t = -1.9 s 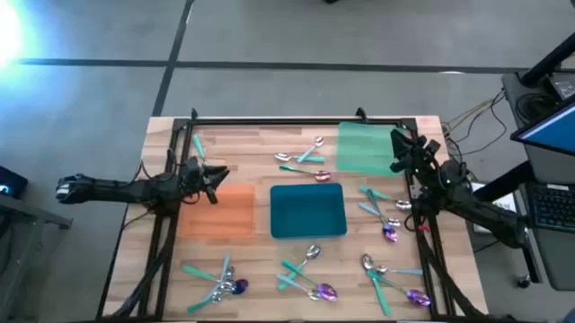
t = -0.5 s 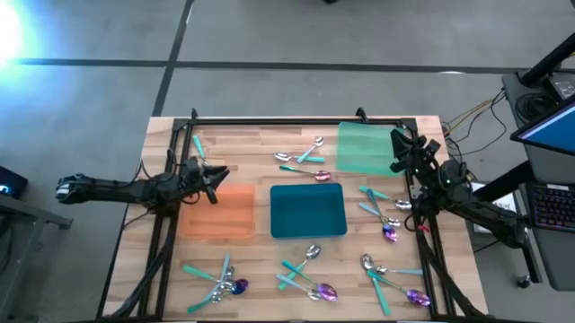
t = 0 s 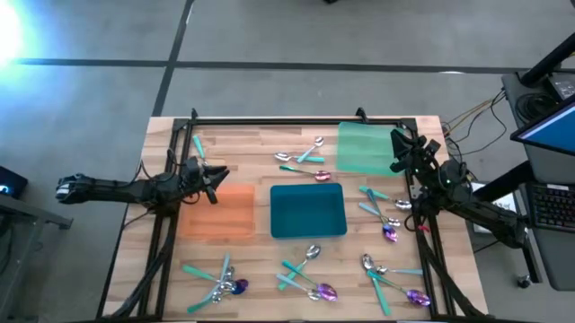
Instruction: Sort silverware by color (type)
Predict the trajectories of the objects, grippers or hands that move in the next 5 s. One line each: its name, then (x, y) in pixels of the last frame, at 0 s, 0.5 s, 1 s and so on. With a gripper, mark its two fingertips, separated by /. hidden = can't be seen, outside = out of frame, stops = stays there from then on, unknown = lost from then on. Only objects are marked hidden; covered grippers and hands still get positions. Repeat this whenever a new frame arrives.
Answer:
robot's left gripper: (227, 168)/(229, 170) (227, 168)/(229, 170) (227, 168)/(229, 170) (227, 168)/(229, 170) (227, 168)/(229, 170) (227, 168)/(229, 170) (227, 168)/(229, 171) (227, 166)/(229, 169) (226, 165)/(228, 168) (224, 159)/(225, 162) (223, 155)/(225, 157)

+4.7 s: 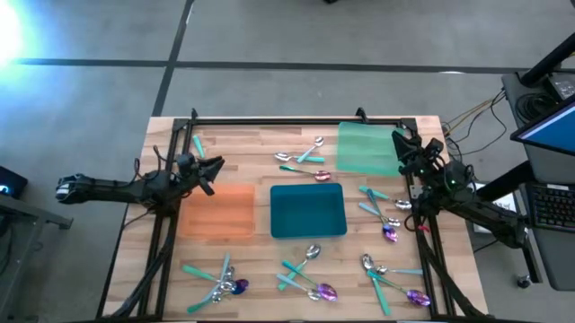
iridescent rainbow spoon: (383, 219) (383, 219) (383, 219) (383, 219) (383, 219) (383, 219) (383, 219) (383, 218) (384, 217) (383, 201) (382, 179)
robot's left gripper: (223, 157)/(224, 160) (226, 156)/(228, 158) (232, 158)/(235, 160) (236, 161)/(239, 163) (238, 164)/(241, 166) stops
robot's right gripper: (388, 134)/(389, 132) (373, 131)/(375, 130) (371, 141)/(374, 140) (373, 162)/(376, 161) (373, 179)/(375, 178) (372, 196)/(375, 195) (372, 202)/(376, 200) (369, 206)/(375, 202) (371, 205)/(372, 205) (367, 199)/(367, 198) (356, 153)/(357, 152)

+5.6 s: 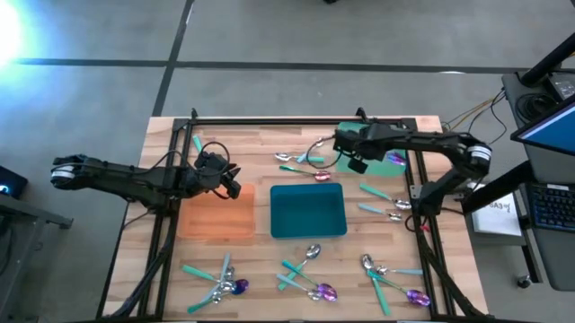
silver spoon with green handle: (386, 196) (386, 196) (386, 196) (386, 196) (385, 198) (383, 200) (370, 188) (339, 171) (308, 165) (299, 169) (293, 171)
robot's left gripper: (237, 165)/(240, 168) (237, 165)/(240, 168) (237, 165)/(240, 168) (237, 165)/(240, 168) (237, 165)/(240, 168) (237, 165)/(240, 168) (243, 163)/(246, 166) (261, 166)/(263, 170) (282, 166)/(284, 170) (287, 173)/(289, 177) (287, 171)/(289, 177)
robot's right gripper: (366, 144)/(367, 143) (369, 145)/(372, 141) (365, 181)/(368, 178) (375, 195)/(379, 190) (372, 195)/(375, 191) (371, 195)/(373, 193) (360, 184)/(362, 182) (326, 161)/(328, 159) (303, 155)/(304, 153) (291, 165)/(292, 163) (290, 169)/(290, 166)

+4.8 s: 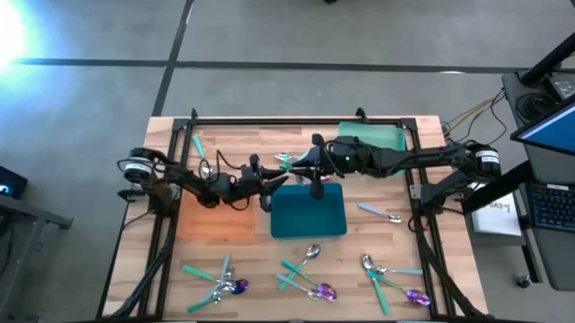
silver spoon with green handle: (293, 170) (293, 171) (293, 174) (293, 177) (287, 176) (256, 184) (225, 192) (225, 208) (229, 216) stops
small spoon with light blue handle: (379, 213) (379, 213) (379, 213) (379, 213) (379, 213) (379, 213) (379, 213) (379, 213) (378, 214) (372, 212) (352, 200)
robot's left gripper: (287, 172)/(288, 176) (292, 170)/(295, 180) (296, 173)/(297, 177) (296, 175)/(297, 177) (291, 178)/(292, 180) (260, 182)/(261, 184) (222, 191)/(223, 192) (215, 198)/(219, 205) (223, 197)/(226, 203) (243, 193)/(245, 199) (268, 192)/(270, 199)
robot's right gripper: (290, 168)/(291, 165) (290, 171)/(290, 168) (290, 173)/(290, 170) (294, 179)/(294, 171) (322, 189)/(323, 179) (358, 203)/(363, 195) (367, 211)/(373, 202) (373, 214)/(379, 206) (367, 213)/(370, 209) (364, 210)/(365, 209) (346, 189)/(347, 188)

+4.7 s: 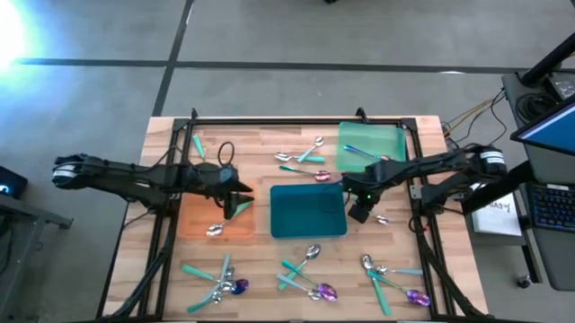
small spoon with light blue handle: (368, 211) (341, 193) (314, 181) (295, 187) (290, 190) (294, 192) (295, 194) (296, 198) (304, 201) (308, 198) (308, 198)
robot's left gripper: (254, 191)/(255, 198) (280, 193)/(280, 200) (294, 190)/(294, 197) (295, 188)/(295, 195) (297, 190)/(297, 193) (302, 193)/(302, 195) (301, 197)/(301, 198) (298, 199)/(299, 200) (306, 201)/(307, 207) (302, 212)/(302, 218) (302, 210)/(302, 216)
robot's right gripper: (360, 206)/(361, 205) (333, 180)/(334, 179) (310, 184)/(310, 182) (292, 191)/(292, 189) (289, 190)/(289, 189) (297, 195)/(297, 189) (335, 202)/(338, 194) (356, 207)/(359, 200) (362, 220)/(365, 213) (364, 227)/(367, 220) (375, 260)/(379, 253)

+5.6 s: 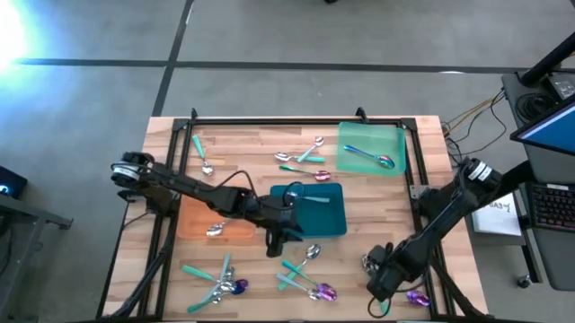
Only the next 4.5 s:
iridescent rainbow spoon: (402, 290) (401, 290) (399, 292) (386, 281) (374, 268) hidden (374, 153) (377, 148) (375, 143) (373, 142)
robot's left gripper: (304, 234)/(303, 240) (304, 239)/(302, 245) (301, 239)/(300, 246) (303, 240)/(301, 246) (303, 246)/(301, 253) (303, 242)/(301, 249) (303, 221)/(302, 227) (303, 212)/(301, 218) (301, 212)/(300, 218) (299, 216)/(297, 222)
robot's right gripper: (387, 288)/(392, 282) (385, 287)/(391, 281) (388, 284)/(389, 284) (373, 273)/(374, 273) (353, 240)/(354, 239) (349, 199)/(350, 199) (367, 145)/(368, 145) (375, 131)/(375, 131) (372, 133)/(376, 130) (355, 182)/(358, 179)

